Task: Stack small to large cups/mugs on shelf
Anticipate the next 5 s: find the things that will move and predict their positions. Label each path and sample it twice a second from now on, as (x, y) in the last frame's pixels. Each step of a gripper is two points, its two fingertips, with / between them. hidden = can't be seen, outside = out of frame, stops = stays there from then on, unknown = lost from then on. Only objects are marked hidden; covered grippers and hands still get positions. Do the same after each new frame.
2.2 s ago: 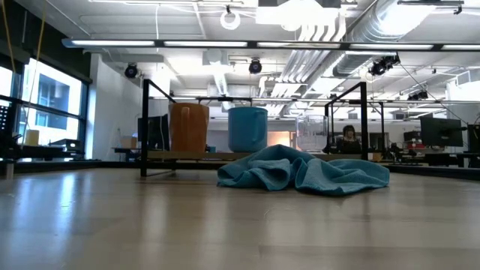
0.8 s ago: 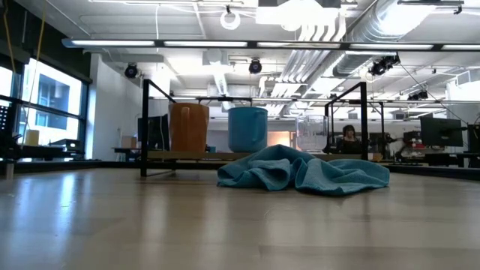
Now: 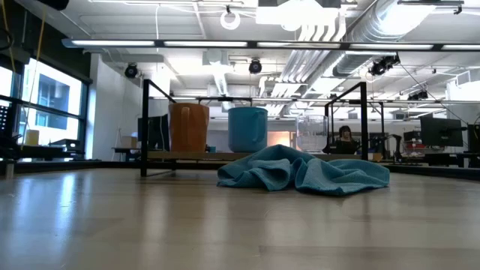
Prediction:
robot's left gripper: outside outside outside outside outside outside outside outside (117, 4)/outside (119, 9)/outside (121, 14)/outside
robot's right gripper: outside outside outside outside outside outside outside outside outside outside/(362, 2) outside/(369, 7)

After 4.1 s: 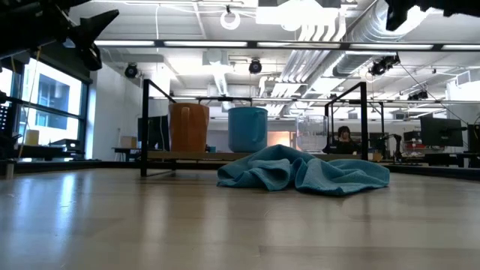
robot's left gripper: (117, 5)/outside (119, 9)/outside (122, 17)/outside (122, 19)/(113, 1) (123, 23)/(115, 5) (124, 26)/(115, 8) (124, 27)/(115, 9) (124, 30)/(117, 13) (123, 37)/(114, 19) (117, 46)/(106, 30) (121, 67)/(111, 55)
robot's right gripper: outside outside/(363, 4) outside/(370, 6) (369, 24)/(361, 36) (369, 63)/(362, 73) (374, 29)/(365, 38) (387, 20)/(377, 29) (374, 58)/(368, 65) (374, 67)/(368, 74) stops

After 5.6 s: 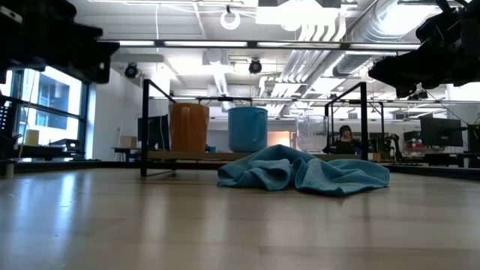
robot's left gripper: (120, 49)/(106, 38) (109, 12)/outside (120, 23)/(110, 13) (120, 53)/(109, 45) stops

